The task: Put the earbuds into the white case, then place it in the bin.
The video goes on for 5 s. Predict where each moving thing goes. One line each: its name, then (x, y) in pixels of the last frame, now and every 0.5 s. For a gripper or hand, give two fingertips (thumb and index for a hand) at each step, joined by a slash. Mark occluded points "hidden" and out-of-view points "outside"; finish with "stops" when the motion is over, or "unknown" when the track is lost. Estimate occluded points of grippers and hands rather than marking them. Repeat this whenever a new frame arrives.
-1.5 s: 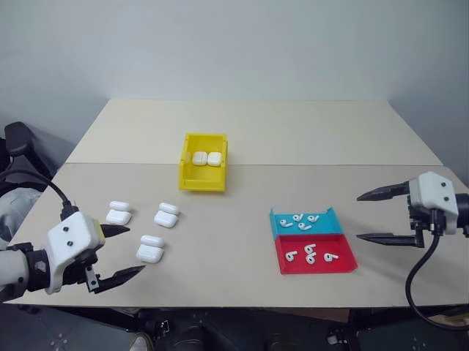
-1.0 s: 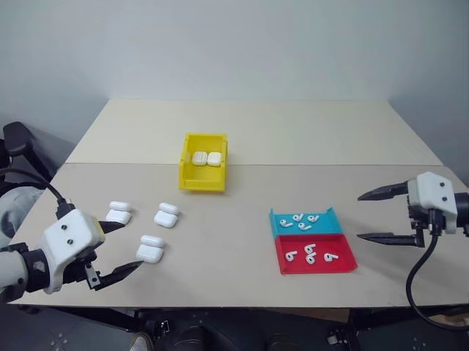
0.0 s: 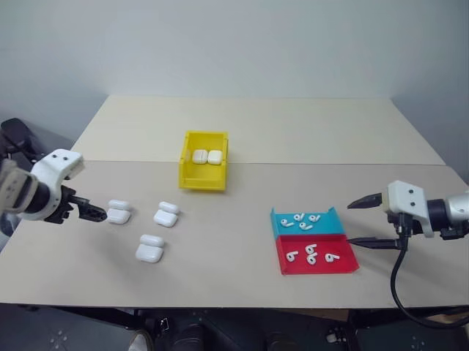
white earbud case: (119, 213) (119, 213) (119, 213) (119, 213) (119, 209) (152, 173) (185, 198) (218, 223) (222, 228) stops
left gripper: (97, 209)/(107, 216) (107, 207)/(119, 219) (117, 205)/(132, 222) (119, 204)/(133, 219) (119, 205)/(128, 218) (144, 171)/(162, 187) (177, 191)/(197, 214) (211, 210)/(231, 240) (215, 214)/(237, 246) stops
right gripper: (347, 207)/(346, 241) (350, 210)/(348, 243) (353, 213)/(350, 246) (355, 214)/(351, 246) (355, 209)/(351, 241) (361, 201)/(361, 237) (346, 220)/(346, 247) (331, 239)/(331, 256) (328, 244)/(328, 259) (327, 246)/(327, 260) (327, 248)/(327, 259)

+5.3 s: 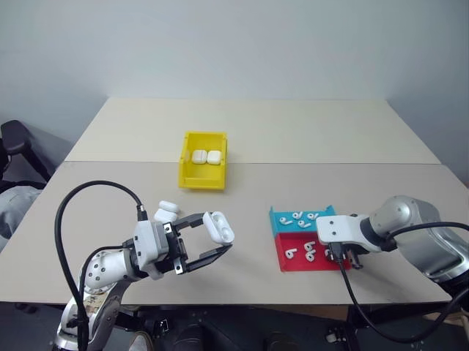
white earbud case: (218, 228) (221, 222) (227, 216) (231, 220) (234, 223) (236, 225) (232, 233) (227, 245) (225, 254) stops
white earbud: (331, 254) (331, 248) (316, 166) (276, 183) (242, 199) (239, 211) (235, 223) (229, 236) (226, 244) stops
left gripper: (212, 215)/(232, 245) (213, 209)/(237, 239) (218, 200)/(245, 238) (223, 202)/(247, 244) (227, 205)/(248, 248) (229, 207)/(250, 249) (226, 216)/(244, 255) (222, 229)/(237, 266) (220, 238)/(235, 273) stops
right gripper: (328, 250)/(328, 257) (327, 244)/(327, 252) (311, 159)/(309, 173) (270, 175)/(271, 191) (235, 191)/(238, 208) (234, 199)/(237, 219) (253, 193)/(256, 215) (283, 196)/(285, 213) (304, 206)/(307, 219) (305, 208)/(309, 220) (306, 210)/(310, 222)
human hand: outside outside outside outside outside (20, 160)/(16, 169) (16, 153)/(13, 160) (11, 146)/(8, 152) (8, 144)/(6, 150) (6, 146)/(4, 151) (5, 147)/(2, 153)

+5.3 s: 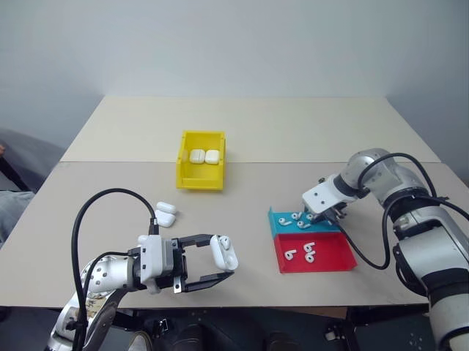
white earbud case: (224, 253) (227, 244) (232, 234) (246, 216) (256, 211) (257, 211) (256, 213) (260, 216) (273, 220) (269, 211) (247, 171)
white earbud: (225, 243) (229, 234) (233, 223) (247, 206) (258, 201) (259, 200) (258, 202) (256, 204) hidden hidden hidden
white earbud: (313, 218) (306, 204) (299, 190) (293, 179) (278, 194) (268, 210) (264, 216) (262, 219) hidden hidden hidden
left gripper: (218, 236)/(234, 272) (222, 228)/(239, 264) (226, 217)/(245, 253) (239, 200)/(260, 237) (249, 196)/(270, 233) (250, 196)/(271, 233) (249, 197)/(270, 234) (252, 201)/(272, 236) (264, 205)/(280, 238) (263, 198)/(275, 228) (238, 163)/(256, 181)
right gripper: (306, 211)/(311, 222) (302, 201)/(304, 209) (295, 185)/(296, 195) (289, 174)/(289, 185) (275, 187)/(275, 198) (266, 203)/(265, 214) (271, 204)/(271, 220) (270, 206)/(271, 222) (252, 214)/(252, 220) (261, 209)/(261, 212) (273, 179)/(273, 182)
human hand: (4, 148)/(1, 154) (10, 147)/(7, 153) (17, 146)/(13, 152) (22, 148)/(18, 155) (21, 149)/(17, 156) (14, 141)/(11, 147) (8, 135)/(5, 140) (8, 136)/(8, 138) (12, 138)/(20, 134) (14, 138)/(27, 132) (16, 138)/(28, 133)

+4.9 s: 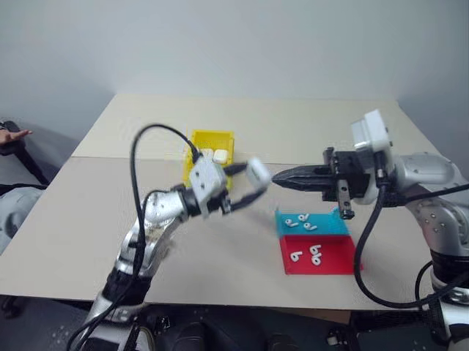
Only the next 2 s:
white earbud case: (258, 173) (201, 162) (206, 170) stops
left gripper: (249, 165)/(267, 189) (192, 155)/(211, 151) (192, 148)/(229, 150) (191, 186)/(210, 214) (178, 207)/(196, 242)
right gripper: (272, 178)/(272, 181) (276, 186)/(276, 188) (281, 191)/(281, 194) (336, 222)/(334, 238) (363, 223)/(368, 263)
human hand: (16, 139)/(32, 132) (15, 134)/(12, 140) (7, 139)/(4, 144) (5, 137)/(4, 145) outside

